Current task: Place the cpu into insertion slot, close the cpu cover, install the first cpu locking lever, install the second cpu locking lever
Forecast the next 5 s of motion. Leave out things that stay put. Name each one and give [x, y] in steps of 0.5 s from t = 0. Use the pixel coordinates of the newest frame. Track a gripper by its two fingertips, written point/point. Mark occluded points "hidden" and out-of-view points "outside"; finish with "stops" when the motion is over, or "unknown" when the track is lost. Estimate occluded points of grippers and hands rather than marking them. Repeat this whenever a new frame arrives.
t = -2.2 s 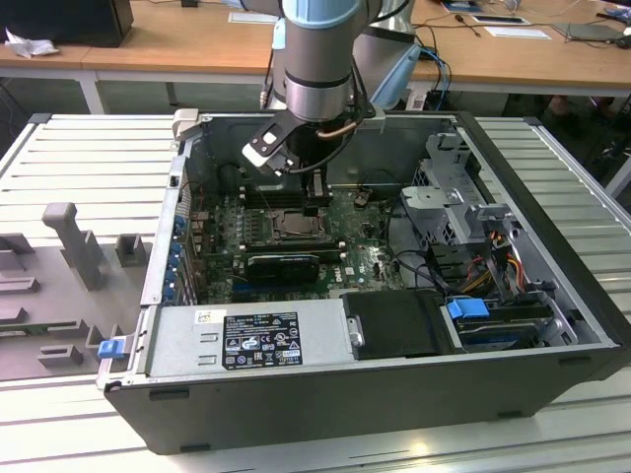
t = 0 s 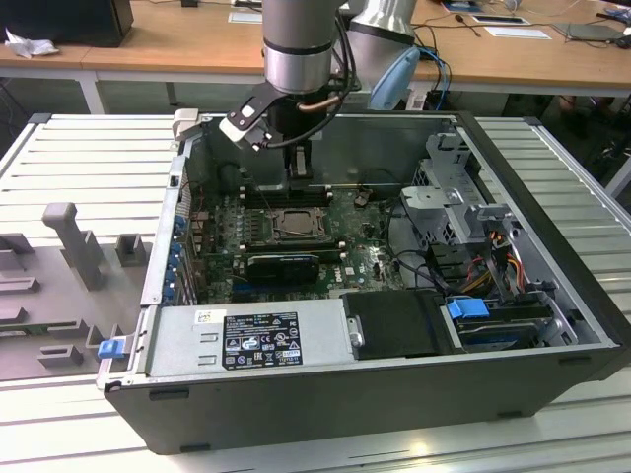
gripper: [296, 199]/[296, 199] [297, 188]/[297, 188] [297, 186]/[296, 186] [296, 187]/[296, 186] stops

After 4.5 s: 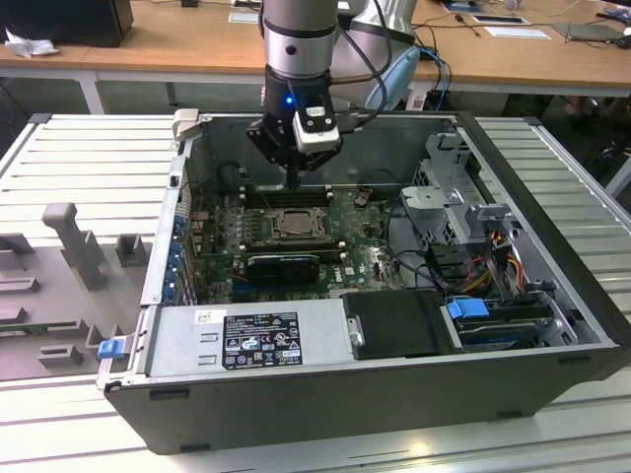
gripper: [293, 189]/[293, 189] [293, 190]/[293, 190] [292, 191]/[292, 191] [279, 192]/[279, 192] [263, 193]/[263, 193] [255, 193]/[255, 193] [253, 194]/[253, 194] [250, 194]/[249, 194] [247, 191]/[246, 191] [247, 187]/[246, 187] [252, 185]/[251, 185]

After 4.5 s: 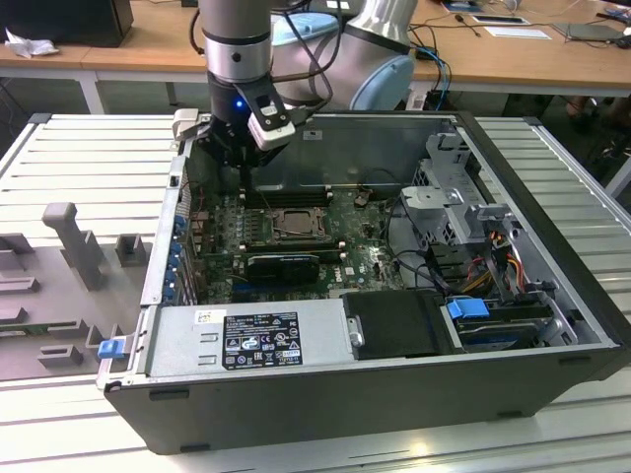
metal CPU locking lever: [263, 198] [272, 199] [280, 200] [288, 201] stops
gripper: [247, 187]/[246, 187] [252, 185]/[251, 185] [267, 185]/[266, 185] [285, 185]/[285, 185] [289, 187]/[288, 187] [294, 188]/[294, 188] [295, 191]/[294, 191] stops

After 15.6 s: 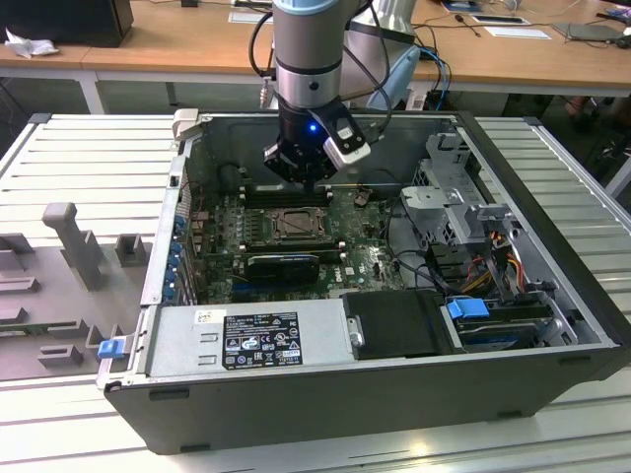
gripper: [308, 198]/[308, 198] [308, 199]/[308, 199] [309, 200]/[308, 200] [309, 201]/[308, 201] [309, 202]/[308, 202] [309, 202]/[309, 202] [309, 200]/[309, 200] [310, 203]/[309, 203] [308, 208]/[308, 208] [305, 213]/[304, 213] [305, 224]/[305, 224]

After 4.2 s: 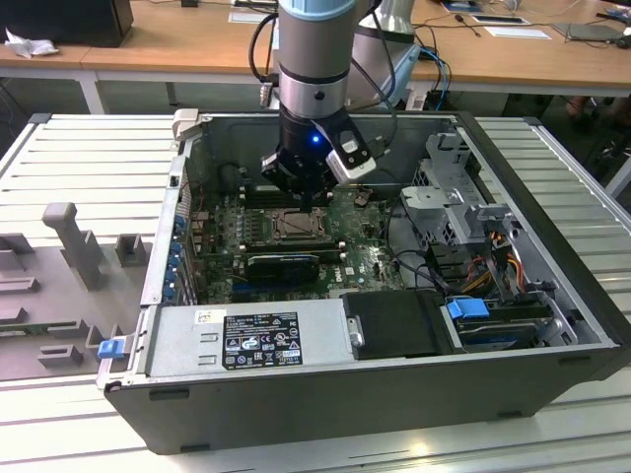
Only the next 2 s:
gripper: [306, 210]/[306, 210] [305, 217]/[304, 217] [306, 228]/[305, 228] [296, 228]/[295, 228] [289, 233]/[288, 233]

